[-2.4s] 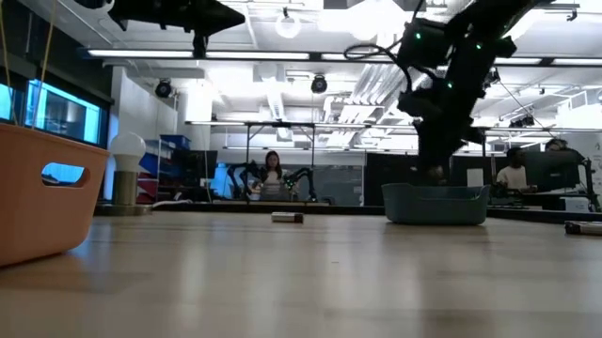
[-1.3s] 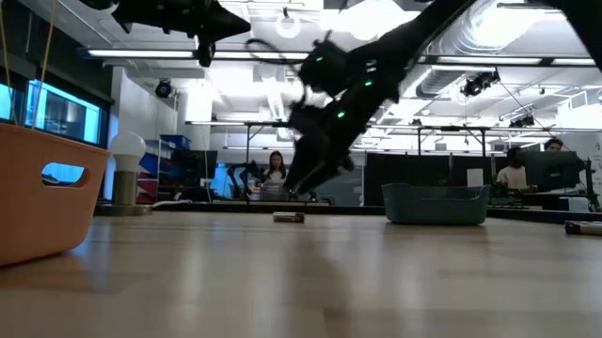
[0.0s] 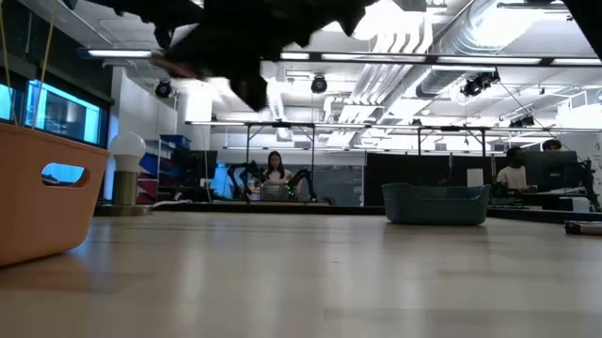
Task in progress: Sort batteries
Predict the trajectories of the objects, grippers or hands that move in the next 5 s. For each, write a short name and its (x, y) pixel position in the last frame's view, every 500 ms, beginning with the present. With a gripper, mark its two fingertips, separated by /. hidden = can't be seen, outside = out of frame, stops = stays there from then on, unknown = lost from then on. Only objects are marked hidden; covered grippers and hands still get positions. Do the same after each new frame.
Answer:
black battery: (584, 228) (584, 228) (584, 228) (584, 228) (584, 228) (584, 228) (549, 211) (451, 169) hidden hidden hidden
robot's left gripper: (209, 18)/(209, 18) (209, 8)/(209, 8) outside (211, 8)/(211, 8) (217, 20)/(217, 20) (218, 21)/(218, 21) stops
robot's right gripper: (174, 55)/(175, 62) outside (189, 111)/(207, 126) (425, 153)/(422, 158) (569, 196)/(571, 194) (592, 230)/(590, 226) (521, 201)/(522, 201) (437, 168)/(445, 169) (511, 173)/(515, 172) (539, 196)/(546, 197) (419, 184)/(433, 186)

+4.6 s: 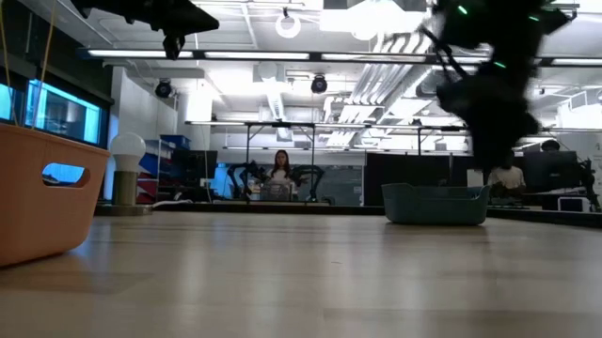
black battery: hidden hidden hidden hidden (418, 188) (348, 127) hidden hidden hidden hidden hidden
robot's left gripper: (218, 26)/(218, 26) (218, 26)/(218, 26) (218, 26)/(218, 26) (216, 32)/(216, 32) (216, 32)/(216, 32) (216, 32)/(216, 32) (217, 36)/(217, 36) (217, 44)/(217, 44) (217, 43)/(217, 43) (218, 39)/(218, 39) (220, 32)/(220, 32)
robot's right gripper: (474, 172)/(487, 177) (421, 189)/(434, 190) (436, 212)/(451, 211) (434, 214)/(438, 214) (432, 218)/(436, 218) (394, 152)/(397, 153) (240, 81)/(240, 87) (53, 80)/(54, 87) (205, 100)/(199, 122) (502, 170)/(493, 175) outside

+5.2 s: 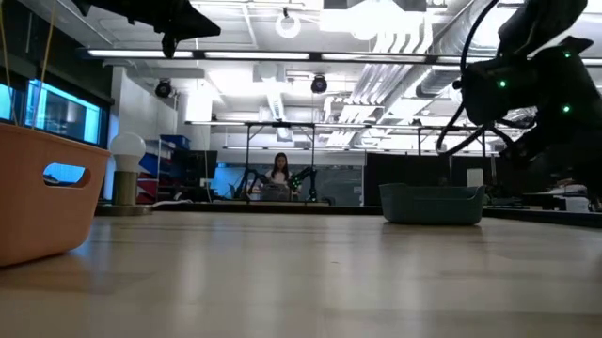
dark battery: hidden hidden hidden (186, 80) (11, 23) hidden hidden hidden hidden hidden hidden
robot's left gripper: (220, 32)/(220, 32) (220, 32)/(220, 32) (222, 26)/(222, 26) (216, 43)/(216, 43) (219, 32)/(219, 32) (223, 18)/(223, 18) (236, 29)/(236, 29) (246, 33)/(246, 33) stops
robot's right gripper: outside outside (389, 126)/(391, 129) (189, 64)/(191, 70) (13, 53)/(39, 79) (309, 157)/(309, 161) (544, 179)/(566, 178) (575, 210)/outside (596, 206)/outside outside outside

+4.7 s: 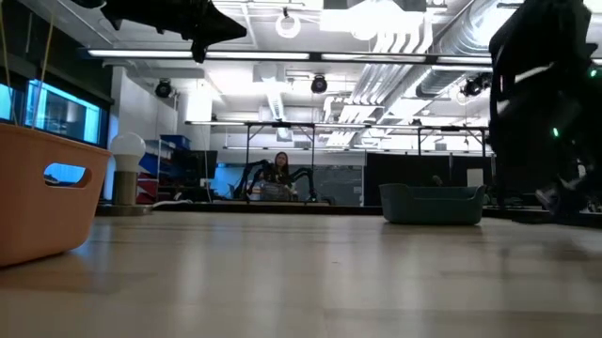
dark grey battery: hidden (594, 225) (580, 223) (553, 221) (541, 219) (536, 219) (540, 220) (530, 219) (509, 200) (453, 140) (443, 168)
robot's left gripper: (246, 33)/(246, 33) (246, 33)/(246, 33) (246, 33)/(246, 33) (246, 33)/(246, 33) (246, 31)/(246, 31) (243, 40)/(243, 40) (240, 46)/(240, 46) (240, 47)/(240, 47) (240, 46)/(240, 46) (244, 23)/(244, 23) outside
robot's right gripper: outside outside (564, 232)/(598, 228) (532, 190)/(557, 190) (521, 199)/(538, 203) (512, 218)/(528, 222) (529, 202)/(551, 201) (525, 228)/(546, 225) (512, 206)/(517, 206) (419, 129)/(422, 131) (420, 166)/(426, 169)

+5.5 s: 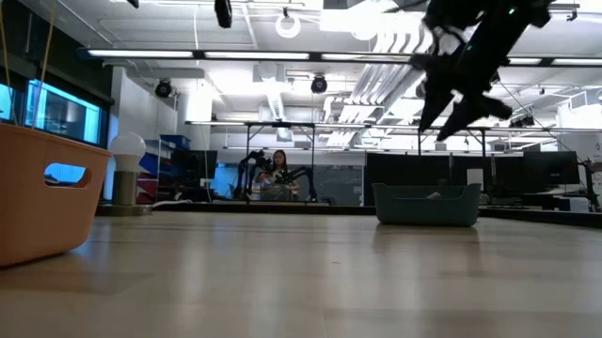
robot's left gripper: outside outside (191, 10)/(191, 10) (176, 41)/(176, 41) (177, 49)/(177, 49) (177, 52)/(177, 52) (152, 139)/(152, 139) (152, 111)/(152, 111) (151, 77)/(151, 77) stops
robot's right gripper: (420, 135)/(437, 143) (432, 78)/(442, 93) (379, 20)/(383, 44) (413, 15)/(413, 15) (429, 57)/(429, 57) (456, 67)/(456, 67) (493, 181)/(493, 181) (489, 82)/(489, 82) (492, 61)/(492, 61) (492, 69)/(492, 69) (492, 69)/(492, 69)

